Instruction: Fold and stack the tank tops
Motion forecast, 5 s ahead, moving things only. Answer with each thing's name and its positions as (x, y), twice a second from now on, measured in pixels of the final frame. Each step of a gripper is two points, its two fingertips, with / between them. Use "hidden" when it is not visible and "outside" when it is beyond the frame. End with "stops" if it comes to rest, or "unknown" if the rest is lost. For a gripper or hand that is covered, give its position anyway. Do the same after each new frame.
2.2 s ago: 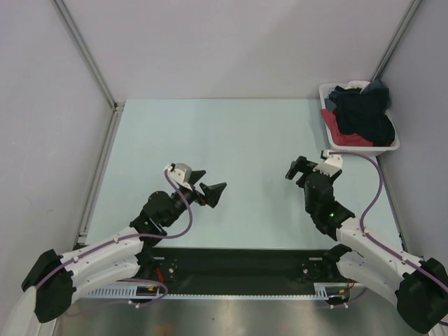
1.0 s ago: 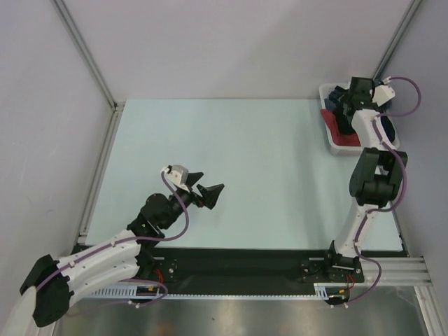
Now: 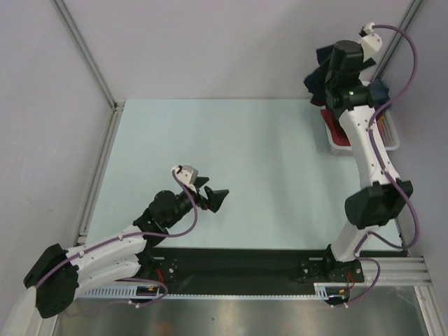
navy tank top with number 23: (337, 78) (267, 119) (260, 178) (260, 178) (260, 178) (266, 177) (274, 176) (283, 176) (283, 176) (282, 176) (270, 172)
robot's left gripper: (209, 178)/(227, 189) (174, 170)/(197, 170) (181, 173)/(204, 173) (176, 176)/(200, 173) (160, 182)/(179, 170) (178, 178)/(199, 174) (225, 182)/(242, 191) (242, 188)/(257, 195) (245, 188)/(259, 186) (251, 181)/(256, 178) (210, 137)/(210, 137)
robot's right gripper: (332, 61)/(332, 61) (286, 83)/(289, 84) (272, 148)/(287, 149) (245, 174)/(260, 171) (237, 175)/(247, 170) (269, 146)/(269, 146) (302, 162)/(302, 162) (323, 159)/(323, 159) stops

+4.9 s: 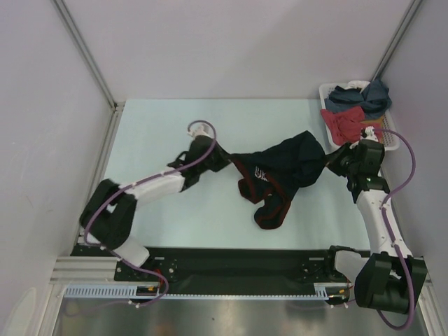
navy tank top with number 23: (281, 175) (246, 171) (232, 193) (227, 200) (227, 199) (227, 199) (224, 195) (224, 160) (215, 146) (225, 184) (228, 185)
robot's left gripper: (235, 158)/(235, 158) (185, 122)/(185, 122) (169, 147)/(169, 147) (176, 168)/(176, 168) (177, 162)/(177, 162) (177, 162)/(177, 162) (176, 161)/(176, 161) (160, 125)/(160, 125) (106, 125)/(106, 125) (117, 119)/(117, 119) (173, 134)/(173, 134)
robot's right gripper: (323, 158)/(323, 158) (314, 146)/(314, 146) (302, 169)/(311, 177) (260, 208)/(268, 208) (222, 243)/(231, 235) (227, 245)/(232, 241) (233, 235)/(233, 235) (294, 127)/(294, 127) (333, 101)/(333, 101) (349, 96)/(349, 96) (297, 116)/(297, 116)

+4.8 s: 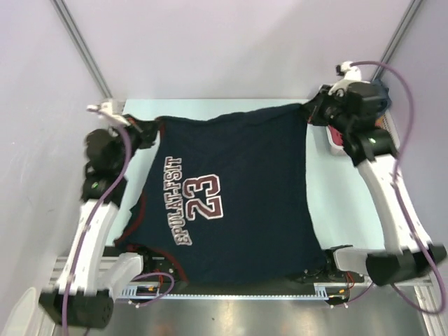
navy tank top with number 23: (227, 197) (230, 166) (231, 150) (231, 153) (231, 153) (231, 153) (231, 153) (235, 157) (240, 161) (240, 160) (240, 156)
robot's left gripper: (160, 121)/(160, 121) (179, 111)/(179, 111) (174, 99)/(189, 89) (161, 135)/(179, 122) (166, 188)/(182, 174) (181, 213)/(195, 199) (185, 210)/(199, 196) (196, 206)/(198, 204) (200, 210)/(200, 210) (194, 203)/(194, 203) (193, 184)/(193, 184)
robot's right gripper: (301, 107)/(301, 107) (288, 105)/(288, 105) (288, 81)/(300, 89) (296, 129)/(302, 132) (319, 172)/(330, 184) (307, 185)/(315, 195) (306, 190)/(306, 190) (311, 191)/(311, 191) (318, 199)/(318, 199) (320, 193)/(320, 193) (316, 169)/(316, 169)

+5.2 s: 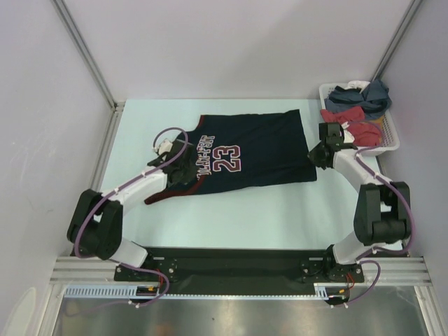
robot's left gripper: (195, 173)/(195, 173) (195, 175)/(205, 169) (198, 176)/(205, 174) (200, 173)/(200, 173) (198, 174)/(201, 173) (201, 177)/(202, 177) (200, 176)/(200, 176) (196, 166)/(196, 166) (195, 157)/(195, 157) (186, 157)/(198, 154) (179, 158)/(195, 153)
robot's right gripper: (313, 160)/(313, 160) (311, 158)/(311, 158) (310, 160)/(310, 160) (310, 160)/(310, 160) (310, 160)/(310, 160) (310, 160)/(310, 160) (310, 160)/(310, 160) (310, 149)/(310, 149) (307, 149)/(307, 149) (302, 141)/(317, 154) (308, 161)/(320, 171)

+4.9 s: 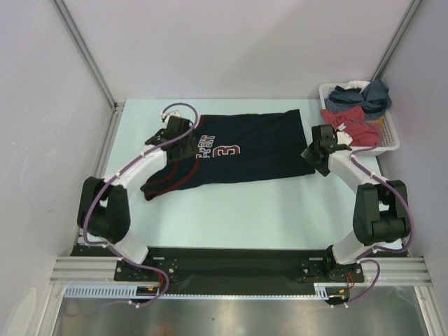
navy tank top with number 23: (238, 150) (238, 150) (239, 153) (253, 161) stops
robot's left gripper: (179, 155)/(195, 151) (177, 176)/(193, 172) (174, 186)/(190, 181) (164, 190)/(180, 183) (150, 201)/(166, 188) (165, 202)/(172, 192) (162, 191)/(162, 190) (158, 182)/(160, 177) (153, 182)/(157, 166) (152, 191)/(157, 176) (155, 194)/(158, 181)
robot's right gripper: (308, 158)/(320, 169) (306, 163)/(315, 173) (315, 180)/(315, 180) (332, 194)/(332, 194) stops

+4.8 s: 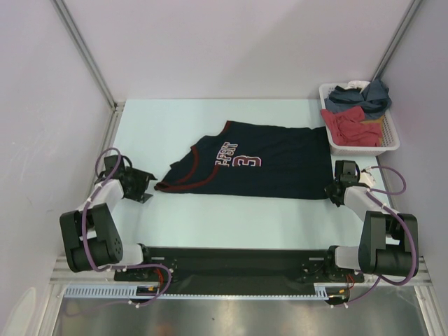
navy tank top with number 23: (253, 161) (253, 161) (249, 162) (240, 173) (240, 176) (241, 180) (242, 183) stops
robot's left gripper: (151, 194)/(155, 180) (161, 185)/(161, 185) (150, 187)/(150, 187) (134, 202)/(134, 202) (132, 221)/(135, 201) (116, 189)/(126, 167) (155, 170)/(168, 155) (173, 173)/(184, 161) (177, 170)/(186, 159) stops
robot's right gripper: (332, 195)/(332, 195) (332, 195)/(332, 195) (329, 196)/(329, 196) (324, 205)/(324, 205) (325, 212)/(334, 227) (302, 185)/(318, 195) (232, 174)/(240, 174) (214, 177)/(217, 176) (222, 178)/(222, 178) stops

